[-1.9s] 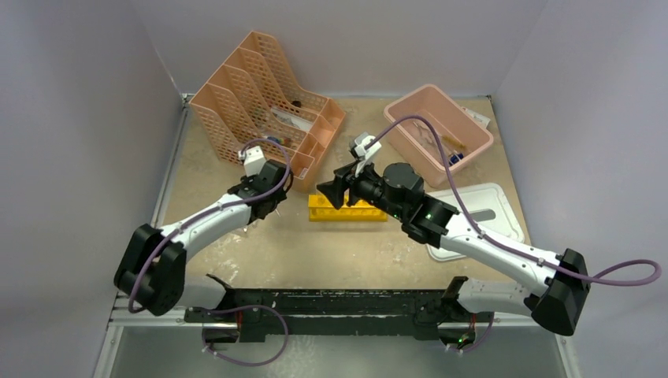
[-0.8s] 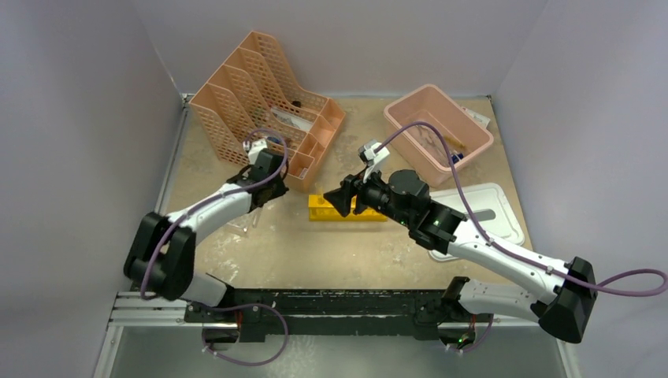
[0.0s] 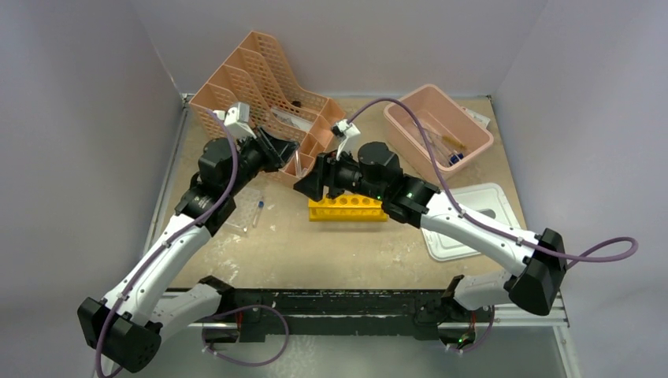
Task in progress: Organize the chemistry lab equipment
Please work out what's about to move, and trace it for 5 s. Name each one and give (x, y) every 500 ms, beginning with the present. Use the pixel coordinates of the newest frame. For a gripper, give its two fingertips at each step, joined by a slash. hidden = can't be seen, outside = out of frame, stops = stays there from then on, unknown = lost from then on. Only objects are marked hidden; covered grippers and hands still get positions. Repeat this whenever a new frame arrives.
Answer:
blue-capped test tube: (297, 161) (299, 157) (298, 160) (301, 171) (308, 180) (312, 182) (311, 184) hidden hidden hidden hidden
robot's left gripper: (295, 143)/(297, 142) (296, 139)/(298, 138) (294, 145)/(296, 145) (290, 156)/(300, 152) (290, 176)/(303, 174) (299, 178)/(307, 176) (303, 179)/(305, 179) (279, 182)/(281, 182) (247, 191)/(250, 190) stops
robot's right gripper: (295, 185)/(310, 178) (294, 179)/(300, 177) (292, 175)/(295, 173) (303, 185)/(305, 183) (312, 188)/(313, 185) (314, 187)/(315, 184) (313, 190)/(313, 187) (313, 197)/(321, 177) (324, 201)/(334, 182) (329, 204)/(339, 187) (330, 202)/(340, 186)

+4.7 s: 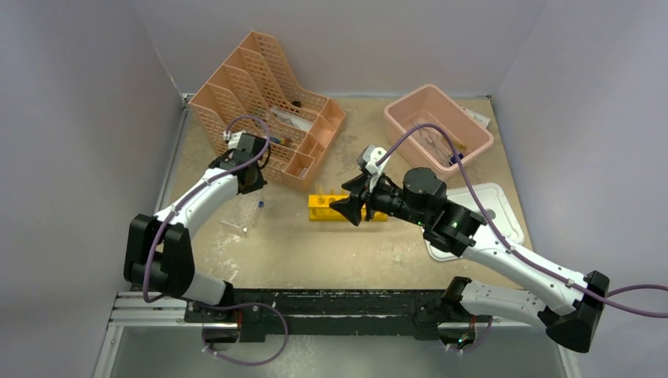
blue-capped test tube: (258, 213) (258, 213) (258, 213) (258, 213) (258, 213) hidden hidden hidden hidden hidden (275, 199)
robot's left gripper: (251, 187)/(253, 186) (252, 190)/(255, 189) (247, 195)/(259, 190) (233, 173)/(251, 164) (196, 158)/(215, 146) (190, 169)/(210, 158) (191, 173)/(212, 162) (194, 174)/(215, 164) (196, 176)/(218, 166) (199, 177)/(220, 168) (211, 193)/(236, 182)
robot's right gripper: (330, 203)/(341, 186) (329, 203)/(339, 186) (328, 202)/(340, 185) (320, 192)/(333, 181) (266, 214)/(278, 202) (257, 229)/(273, 218) (255, 225)/(272, 216) (254, 220)/(271, 212) (267, 215)/(273, 213) (274, 209)/(275, 208) (284, 209)/(285, 208)

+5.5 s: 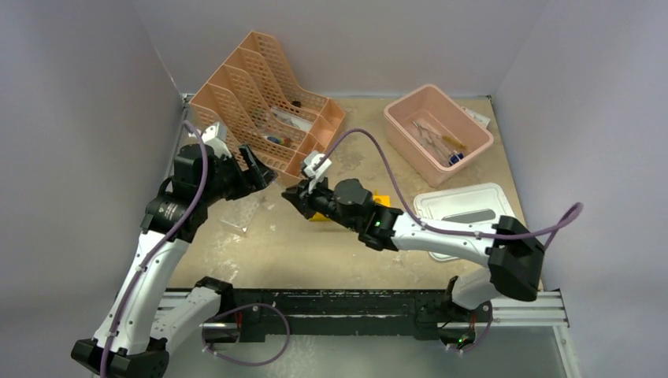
blue-capped test tube: (280, 183) (295, 175) (293, 181) (292, 182) (282, 188) hidden hidden hidden hidden hidden hidden
robot's left gripper: (254, 181)/(276, 173) (287, 171)/(297, 166) (286, 174)/(291, 172) (287, 175)/(290, 174) (276, 180)/(277, 180) (235, 189)/(237, 188) (246, 188)/(248, 187) stops
robot's right gripper: (284, 190)/(285, 189) (297, 184)/(298, 183) (298, 189)/(299, 188) (297, 190)/(298, 189) (294, 200)/(305, 182) (300, 194)/(313, 177) (306, 193)/(320, 177) (309, 192)/(323, 176) (312, 192)/(326, 177) stops

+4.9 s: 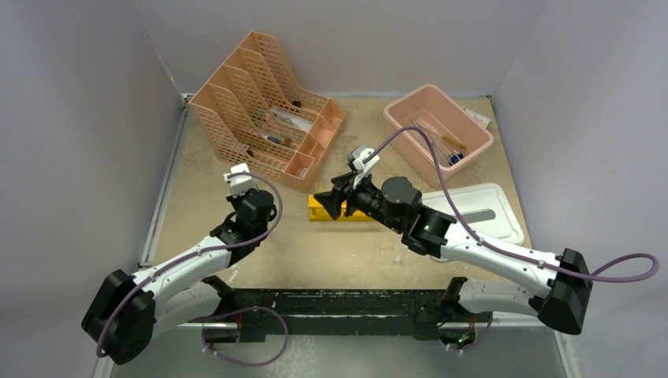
robot's left gripper: (247, 191)/(249, 190) (248, 193)/(250, 192) (248, 196)/(251, 195) (245, 196)/(251, 194) (238, 192)/(253, 185) (239, 208)/(253, 200) (245, 202)/(249, 200) (247, 198)/(251, 197) (248, 196)/(255, 193) (237, 188)/(245, 182) (237, 190)/(241, 188)

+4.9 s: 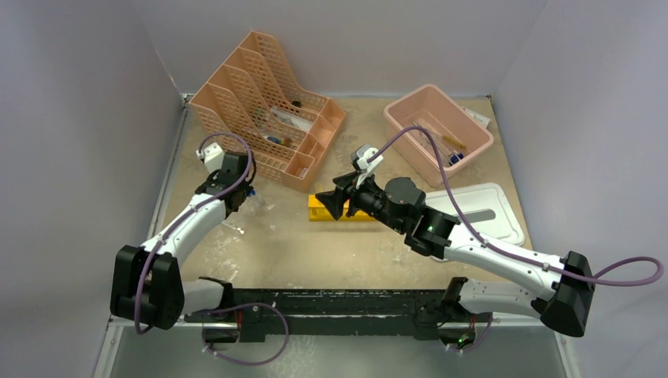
robot's left gripper: (235, 191)/(238, 188) (241, 192)/(245, 190) (239, 191)/(244, 188) (219, 175)/(240, 163) (192, 177)/(217, 165) (199, 176)/(226, 166) (211, 172)/(238, 164) (212, 171)/(239, 164) (225, 169)/(251, 165) (261, 161)/(278, 157) (322, 166)/(342, 169)
robot's right gripper: (317, 193)/(332, 179) (317, 193)/(332, 179) (317, 193)/(332, 179) (344, 193)/(362, 182) (427, 176)/(459, 176) (427, 181)/(457, 185) (415, 192)/(434, 197) (413, 196)/(423, 199) (416, 195)/(417, 196) (426, 186)/(427, 187) (427, 187)/(428, 188)

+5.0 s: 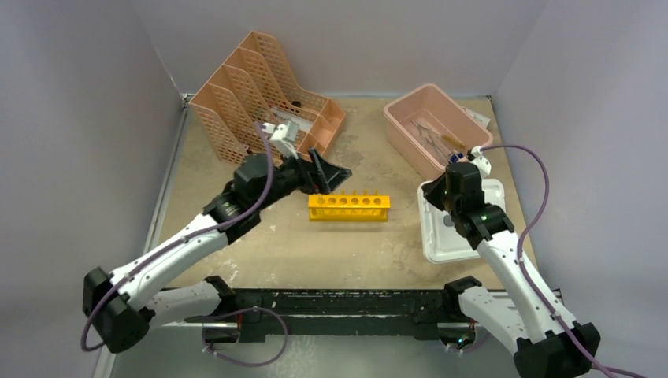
white plastic lid: (466, 220) (463, 217) (462, 217) (461, 217) (432, 207) (389, 160) (370, 132) (359, 115) (358, 125) (358, 120) (355, 120)
robot's left gripper: (329, 168)/(349, 171) (390, 205)/(413, 215) (419, 221)/(436, 227) (431, 229)/(436, 231) (409, 213)/(412, 215) (361, 169)/(364, 170) (337, 122)/(339, 123) (332, 121)/(333, 124) (327, 129)/(328, 133) (326, 121)/(327, 125) (316, 104)/(317, 109)
robot's right gripper: (427, 187)/(427, 188) (430, 181)/(431, 182) (434, 181)/(435, 181) (436, 181)/(436, 182) (423, 166)/(438, 176) (406, 152)/(427, 146) (396, 100)/(424, 88) (393, 102)/(409, 81) (393, 121)/(397, 100) (392, 127)/(396, 105) (389, 133)/(389, 129)

